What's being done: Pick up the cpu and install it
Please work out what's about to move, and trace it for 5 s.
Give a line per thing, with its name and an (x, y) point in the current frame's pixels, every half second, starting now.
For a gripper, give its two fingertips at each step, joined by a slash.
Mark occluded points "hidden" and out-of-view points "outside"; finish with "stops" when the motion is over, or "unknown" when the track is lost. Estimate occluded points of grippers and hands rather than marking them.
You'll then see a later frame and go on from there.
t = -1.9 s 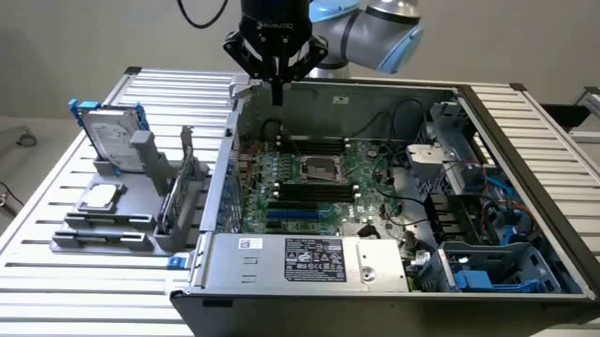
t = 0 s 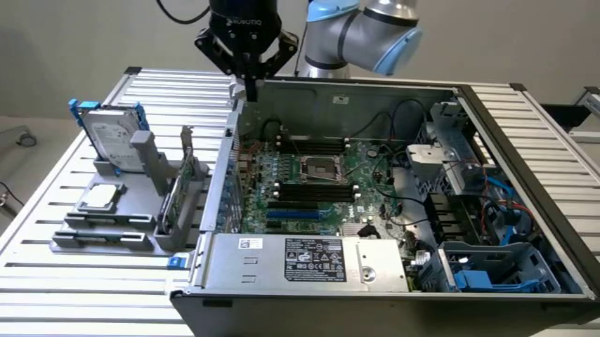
gripper: (253, 99)/(252, 99) (237, 97)/(237, 97) (222, 95)/(222, 95) (207, 94)/(207, 94) (192, 92)/(191, 92) (177, 92)/(176, 92) (162, 92)/(162, 92) (148, 92)/(147, 92) (133, 93)/(133, 93) (119, 95)/(119, 95) (105, 97)/(104, 97)

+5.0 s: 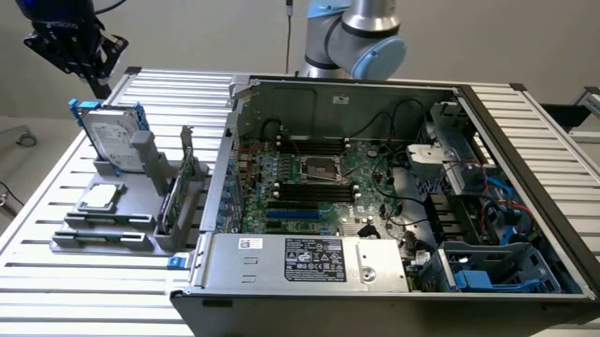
gripper: (105, 97)/(104, 97) (90, 99)/(90, 99) (79, 103)/(79, 103) (74, 109)/(74, 109) (74, 110)/(73, 110) (74, 110)/(73, 110) (74, 110)/(73, 110) (78, 110)/(69, 109) (84, 110)/(62, 108) (91, 114)/(58, 111) (93, 119)/(61, 116)

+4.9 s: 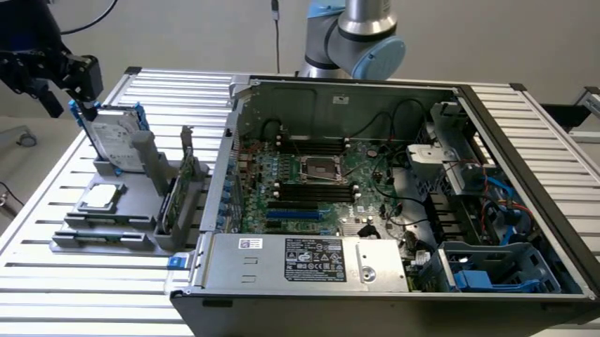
gripper: (92, 118)/(60, 115) (93, 123)/(62, 120) (94, 128)/(62, 125) (93, 132)/(62, 129) (92, 138)/(61, 135) (91, 148)/(60, 145) (90, 157)/(59, 155) (92, 163)/(61, 161) (96, 168)/(66, 165) (100, 171)/(70, 169) (102, 175)/(72, 173)

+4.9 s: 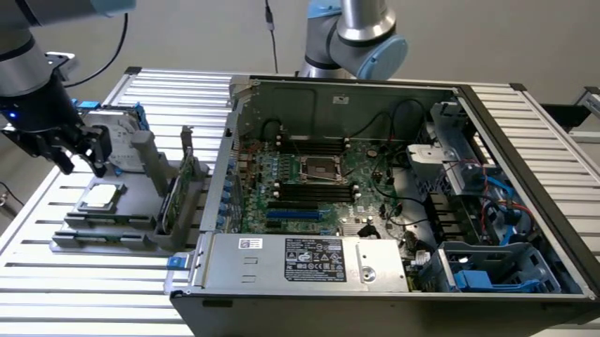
gripper: (101, 174)/(72, 172) (104, 178)/(74, 176) (106, 181)/(77, 179) (108, 185)/(79, 182) (110, 188)/(81, 186) (112, 191)/(84, 189) stops

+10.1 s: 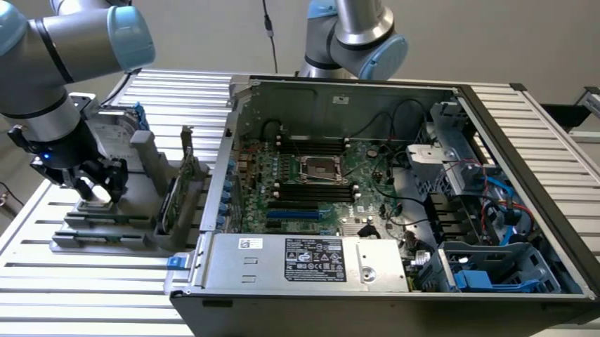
silver square CPU: (99, 196) (100, 196) (100, 196) (100, 196) (99, 194) (96, 190) (91, 183) (87, 174) (88, 164) (88, 155) (89, 145)
gripper: (117, 198)/(89, 196) (117, 198)/(90, 197) (116, 199)/(91, 197) (116, 198)/(91, 196) (115, 197)/(90, 195) (113, 194)/(88, 192) (109, 186)/(83, 184) (104, 178)/(78, 176) (102, 168)/(75, 166) (103, 159)/(75, 156) (106, 148)/(77, 146)

